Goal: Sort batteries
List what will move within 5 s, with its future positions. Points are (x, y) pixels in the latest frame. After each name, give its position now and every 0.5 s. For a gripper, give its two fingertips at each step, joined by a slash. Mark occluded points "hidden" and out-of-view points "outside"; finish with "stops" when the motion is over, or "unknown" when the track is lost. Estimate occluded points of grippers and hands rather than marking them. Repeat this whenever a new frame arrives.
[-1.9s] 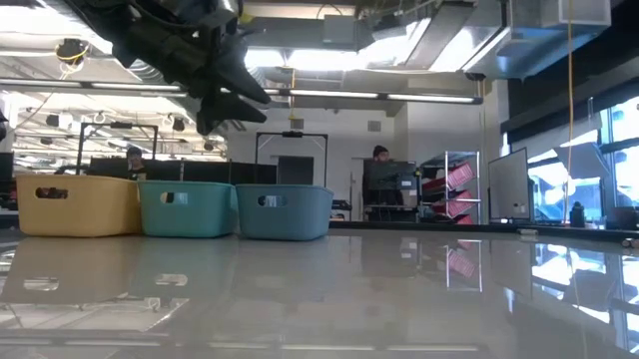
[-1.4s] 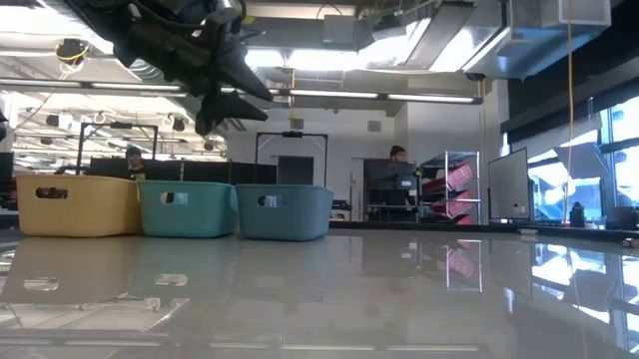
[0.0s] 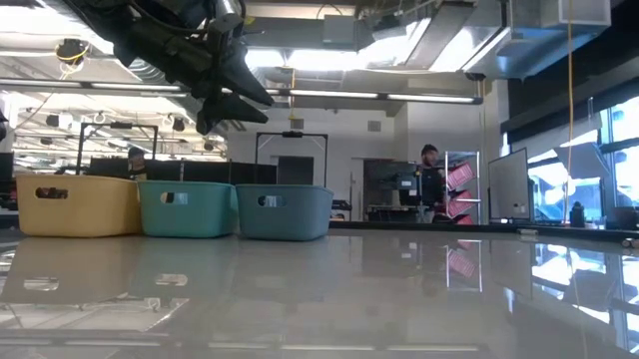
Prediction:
black and copper battery: hidden hidden hidden hidden hidden (589, 96) (407, 54) (325, 34) (308, 43) (305, 46) (302, 45)
robot's left gripper: (267, 120)/(272, 106) (266, 121)/(272, 106) (266, 121)/(273, 106) (266, 121)/(273, 105) (271, 113)/(277, 96) (277, 99)/(281, 82) (276, 69)/(269, 47) (286, 35)/(274, 9) (305, 45)/(298, 23) stops
robot's right gripper: outside outside outside outside outside outside (407, 81)/(407, 82) (325, 39)/(325, 40) (311, 55)/(311, 56) (304, 53)/(305, 55) (302, 51)/(302, 53)

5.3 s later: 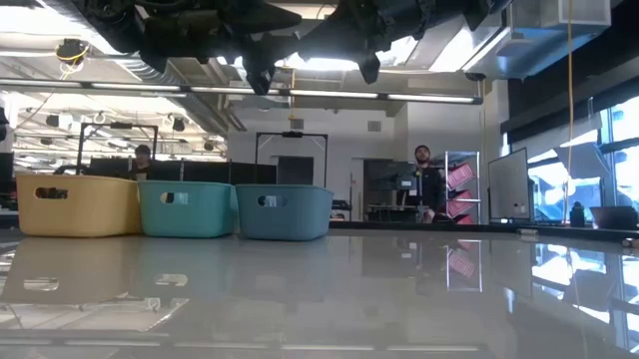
black and copper battery: (301, 45) (300, 48) (301, 65) (269, 120) (204, 179) hidden hidden hidden hidden hidden hidden
robot's left gripper: (307, 42)/(301, 23) (306, 41)/(305, 38) (305, 60)/(304, 57) (276, 114)/(276, 112) (214, 175)/(215, 173) (212, 179)/(221, 171) (240, 149)/(245, 141) (254, 131)/(253, 122) (261, 121)/(261, 108) (275, 109)/(279, 96) (275, 111)/(280, 98)
robot's right gripper: (302, 51)/(302, 53) (301, 50)/(301, 52) (304, 58)/(307, 68) (369, 87)/(376, 98) (408, 107)/(414, 113) (409, 106)/(413, 113) (445, 107)/(450, 128) outside outside outside outside

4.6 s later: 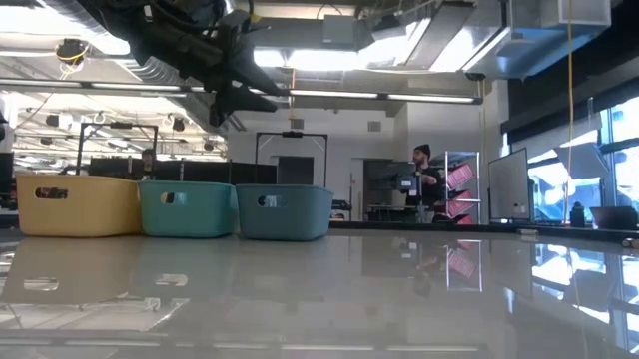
thicker black and copper battery: hidden hidden hidden hidden (478, 141) (423, 96) (368, 51) stops
robot's left gripper: (275, 109)/(279, 96) (275, 111)/(280, 98) (274, 111)/(278, 98) (274, 108)/(277, 94) (282, 85)/(282, 68) (325, 55)/(323, 34) (342, 56)/(340, 35) (355, 60)/(354, 41) (372, 51)/(371, 32) (377, 50)/(376, 37) (377, 47)/(376, 41)
robot's right gripper: outside outside outside outside (471, 142)/(472, 148) (382, 89)/(383, 95) (368, 50)/(368, 56) (367, 50)/(367, 56) (368, 50)/(368, 56) stops

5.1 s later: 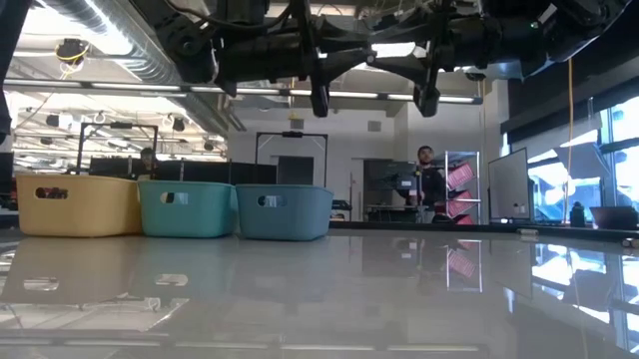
slim dark battery: hidden hidden hidden hidden hidden hidden hidden hidden hidden (414, 57) (351, 28)
robot's left gripper: (376, 49)/(376, 43) (340, 119)/(341, 114) (293, 198)/(297, 195) (289, 202)/(304, 189) (310, 139)/(319, 125) (307, 111)/(314, 99) (304, 116)/(311, 105) (304, 116)/(311, 105) (307, 89)/(311, 74) (304, 38)/(300, 12) (320, 31)/(315, 2)
robot's right gripper: (368, 45)/(367, 63) (394, 74)/(396, 96) (397, 90)/(401, 109) (396, 96)/(401, 113) (416, 83)/(417, 107) outside outside outside (629, 203)/(629, 204) (404, 46)/(405, 50) (344, 21)/(345, 24)

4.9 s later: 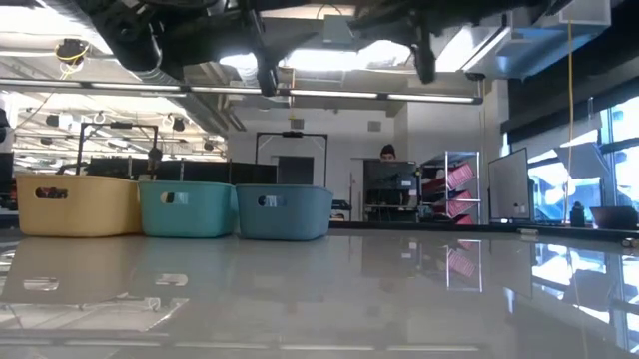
slim dark battery: (354, 29) (336, 23) (336, 21) (338, 21) (338, 24) (336, 31) (336, 34) (337, 36) (293, 83) (206, 168) (173, 195)
robot's left gripper: (317, 32)/(311, 3) (342, 22)/outside (346, 29)/(345, 4) (347, 19)/(347, 9) (347, 26)/(347, 7) (347, 35)/(346, 2) (347, 43)/(347, 15) (347, 30)/(347, 27) (333, 59)/(333, 56) (209, 184)/(211, 183) (204, 194)/(210, 190)
robot's right gripper: (352, 31)/(353, 33) (335, 22)/(335, 25) (335, 22)/(335, 25) (335, 21)/(335, 24) (335, 26)/(335, 28) (335, 32)/(335, 35) (335, 34)/(335, 37) (335, 35)/(336, 39) (348, 47)/(352, 73) (375, 71)/(383, 93) (374, 71)/(383, 92)

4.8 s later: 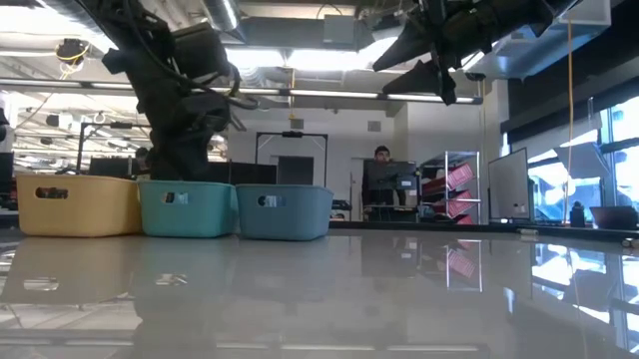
robot's left gripper: (206, 192)/(208, 191) (216, 185)/(225, 178) (243, 164)/(250, 156) (246, 162)/(253, 155) (246, 162)/(253, 155) (246, 162)/(253, 155) (258, 153)/(264, 145) (277, 118)/(279, 105) (269, 122)/(268, 111) (271, 123)/(271, 111) (277, 119)/(280, 107)
robot's right gripper: (374, 71)/(383, 92) (374, 71)/(383, 92) (374, 71)/(383, 92) (374, 72)/(383, 93) (374, 72)/(383, 93) (374, 72)/(383, 93) (373, 69)/(382, 90) (395, 111)/(407, 131) (589, 193)/(591, 193) outside outside

